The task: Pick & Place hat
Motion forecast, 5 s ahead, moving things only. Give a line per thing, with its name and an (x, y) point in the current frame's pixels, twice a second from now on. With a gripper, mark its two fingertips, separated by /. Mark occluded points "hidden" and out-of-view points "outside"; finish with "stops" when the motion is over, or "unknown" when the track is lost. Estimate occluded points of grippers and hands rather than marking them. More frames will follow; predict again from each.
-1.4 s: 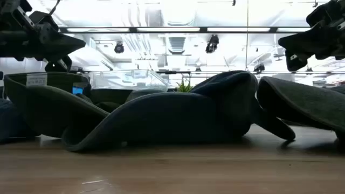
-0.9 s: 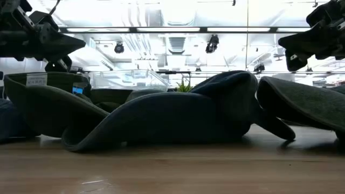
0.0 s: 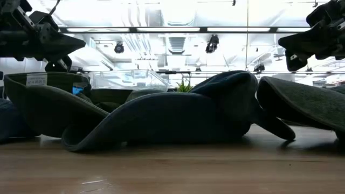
robot's left gripper: (81, 47)/(81, 47) (81, 48)/(81, 47) (81, 48)/(81, 48) (81, 48)/(81, 48) (81, 48)/(81, 48) (82, 46)/(82, 46) (83, 47)/(83, 47) (86, 43)/(86, 41) (88, 33)/(86, 24) (85, 4)/outside outside
robot's right gripper: (280, 41)/(280, 41) (280, 41)/(280, 41) (278, 42)/(278, 42) (274, 44)/(274, 44) (271, 41)/(271, 41) (275, 14)/(275, 14) (275, 13)/(275, 13) (270, 28)/(270, 29) (273, 16)/(269, 30) outside/(259, 4) outside

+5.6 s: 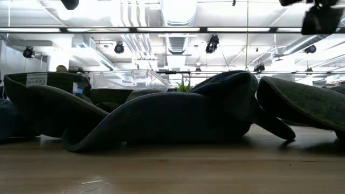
olive green baseball cap: (321, 108) (321, 108) (321, 108) (321, 108) (321, 108) (325, 110) (329, 113) (330, 105) (313, 48) (259, 2) hidden
robot's right gripper: (340, 6)/(331, 29) outside outside outside outside outside outside outside outside outside outside

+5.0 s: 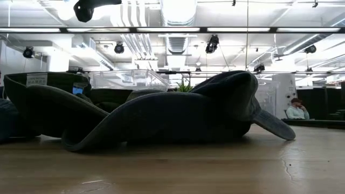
olive green baseball cap: hidden hidden hidden hidden hidden (230, 42) (230, 56) (230, 72) (230, 80) (232, 87) (233, 92)
robot's right gripper: outside outside outside outside outside (238, 19)/(238, 19) (236, 45)/(236, 45) (237, 62)/(237, 62) (234, 72)/(234, 72) (234, 83)/(234, 83) (242, 86)/(242, 86)

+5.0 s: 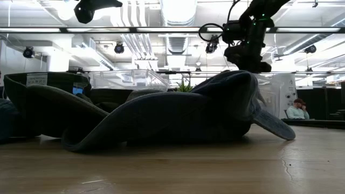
olive green baseball cap: (233, 92) (234, 98) (234, 106) stops
robot's left gripper: (118, 2)/outside (118, 2)/outside (118, 2)/outside (117, 3)/outside (117, 4)/outside (115, 6)/outside (110, 12)/(111, 1) (104, 16)/(104, 3) (67, 40)/(73, 28) (64, 64)/(72, 55) (60, 80)/(69, 73)
robot's right gripper: (242, 86)/(242, 86) (243, 95)/(243, 95) (248, 104)/(248, 104) (247, 97)/(248, 97) (243, 82)/(250, 86) (238, 35)/(246, 47) outside outside outside outside outside

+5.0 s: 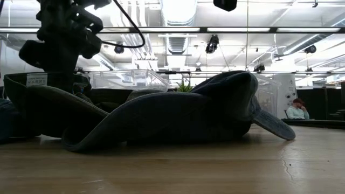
olive green cap with white label: (75, 105) (79, 97) (84, 54) hidden hidden hidden hidden hidden hidden hidden hidden
robot's left gripper: (60, 80)/(69, 73) (63, 78)/(64, 77) outside outside outside outside outside outside outside outside outside

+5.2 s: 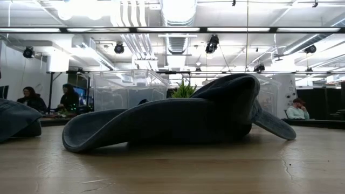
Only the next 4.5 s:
olive green cap with white label: hidden (220, 2) (212, 2) (204, 3) (204, 3) (206, 3) (206, 4) stops

